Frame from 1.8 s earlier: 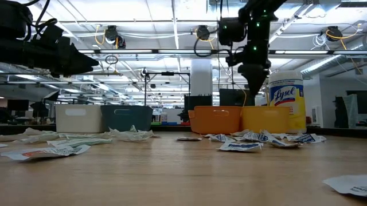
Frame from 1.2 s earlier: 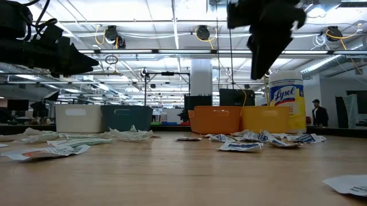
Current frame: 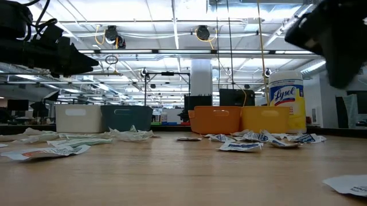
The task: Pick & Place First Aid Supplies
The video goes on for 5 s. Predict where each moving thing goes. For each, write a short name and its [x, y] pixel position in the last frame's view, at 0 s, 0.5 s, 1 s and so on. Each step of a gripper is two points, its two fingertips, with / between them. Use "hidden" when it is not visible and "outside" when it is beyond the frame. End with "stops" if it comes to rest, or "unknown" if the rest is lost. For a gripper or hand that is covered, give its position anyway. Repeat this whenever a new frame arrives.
large white gauze packet: [353, 185] [359, 190] [365, 195] [346, 146] [326, 139] [310, 156] [310, 156] [310, 156] [312, 154] [314, 151] [292, 129]
robot's right gripper: outside/[340, 80] outside outside outside [313, 43]/[313, 43] [286, 43]/[284, 44] [282, 40]/[258, 54] [301, 123]/[273, 120] [329, 161]/[293, 153] [311, 155]/[308, 155] [265, 71]/[263, 72]

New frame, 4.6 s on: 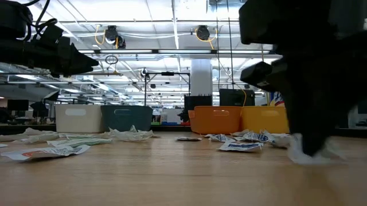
large white gauze packet: [315, 151] [286, 124] [258, 97] [237, 79] [249, 91] hidden hidden hidden hidden hidden hidden
robot's right gripper: [304, 146]/[301, 145] [255, 59]/[254, 60] [224, 54]/[224, 54] [238, 78]/[238, 78] [250, 86]/[251, 86] [258, 109]/[258, 109] [258, 111]/[263, 108] [266, 102]/[272, 99] [266, 93]/[273, 92] [280, 95]/[287, 94] [290, 120]/[299, 118]

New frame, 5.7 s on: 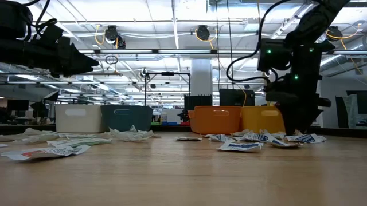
small white packet: [294, 135] [292, 134] [278, 112] hidden hidden hidden hidden hidden hidden hidden hidden
robot's right gripper: [288, 132]/[297, 130] [292, 131]/[292, 131] [281, 111]/[281, 111] [272, 84]/[272, 84] [267, 90]/[267, 90] [261, 108]/[261, 108] [257, 109]/[263, 107] [260, 100]/[266, 99] [293, 94]/[292, 94] [307, 94]/[299, 96] [327, 122]/[312, 121]

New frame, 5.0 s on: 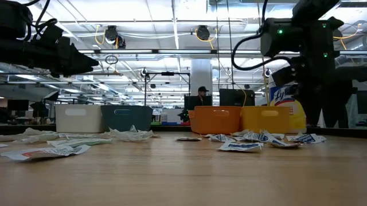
small white packet: [276, 136] [276, 136] [276, 136] [276, 135] [275, 135] [276, 136] [278, 135] [276, 125] [262, 104] [244, 85] [222, 78]
white packet with blue print: [307, 138] [307, 138] [304, 138] [297, 139] [294, 139] stops
robot's right gripper: [327, 122]/[312, 121] [336, 136]/[322, 133] [317, 134]/[306, 132] [296, 136]/[293, 135] [291, 135]/[290, 135] [298, 134]/[286, 131] [291, 140]/[281, 137] [287, 141]/[287, 141] [270, 108]/[270, 108] [242, 82]/[241, 82] [218, 81]/[218, 81]

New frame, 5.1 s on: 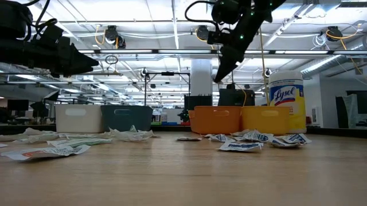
white packet with blue print: [294, 139] [294, 139] [294, 139] [294, 139] [294, 139] [294, 139] [294, 139] [294, 139] [294, 139] [294, 139] [284, 121]
robot's right gripper: [216, 80]/[216, 80] [212, 86]/[212, 86] [218, 118]/[218, 118] [218, 118]/[219, 117] [219, 96]/[221, 95] [223, 79]/[223, 81] [246, 82]/[239, 86] [291, 100]/[279, 101] [290, 119]/[280, 117] [296, 138]/[286, 135] [293, 127]/[292, 127]

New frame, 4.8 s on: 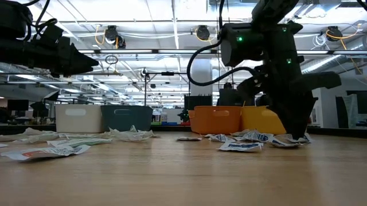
white packet with blue print: [295, 138] [268, 95] [244, 75] [228, 85] hidden hidden hidden hidden hidden hidden hidden
robot's right gripper: [297, 138]/[295, 138] [271, 96]/[271, 97] [244, 76]/[244, 76] [222, 83]/[222, 83] [217, 93]/[217, 93] [216, 113]/[216, 113] [218, 114]/[217, 111] [221, 90]/[220, 88] [230, 85]/[230, 84] [238, 101]/[242, 101] [251, 128]/[256, 128]

